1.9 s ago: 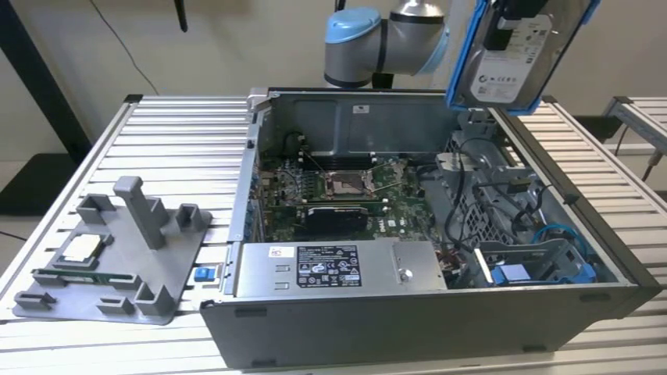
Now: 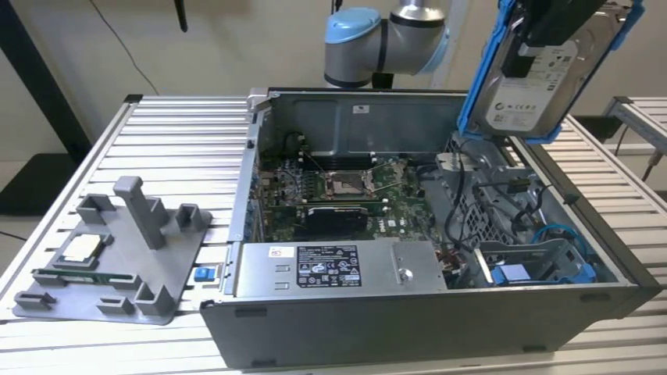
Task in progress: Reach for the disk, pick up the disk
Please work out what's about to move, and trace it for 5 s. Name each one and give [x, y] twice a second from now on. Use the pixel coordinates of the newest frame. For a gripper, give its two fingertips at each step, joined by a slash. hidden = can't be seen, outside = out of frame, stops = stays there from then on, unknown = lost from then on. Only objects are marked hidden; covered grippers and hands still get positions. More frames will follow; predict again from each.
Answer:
hard disk in blue caddy: [541, 71] [545, 77] [549, 83] [553, 90] [562, 104] [571, 119] [579, 133] [582, 144] [579, 152] [576, 163] [572, 172]
gripper: [513, 70]/[513, 70] [513, 71]/[513, 71] [515, 77]/[515, 77] [523, 90]/[523, 90] [533, 104]/[533, 104] [542, 119]/[542, 119] [551, 133]/[551, 133] [555, 144]/[555, 144] [552, 154]/[552, 154] [548, 163]/[548, 163] [545, 174]/[545, 174]

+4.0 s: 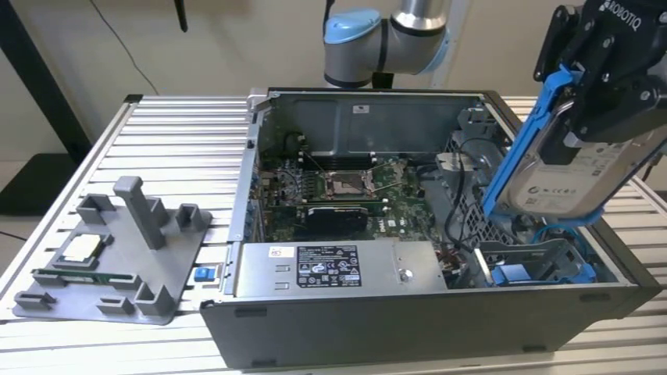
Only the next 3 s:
hard disk in blue caddy: [579, 152] [576, 163] [572, 172] [568, 180] [564, 188] [561, 197] [558, 203]
gripper: [552, 154]/[552, 154] [548, 163]/[548, 163] [545, 174]/[545, 174] [542, 185]/[542, 185] [541, 197]/[541, 197] stops

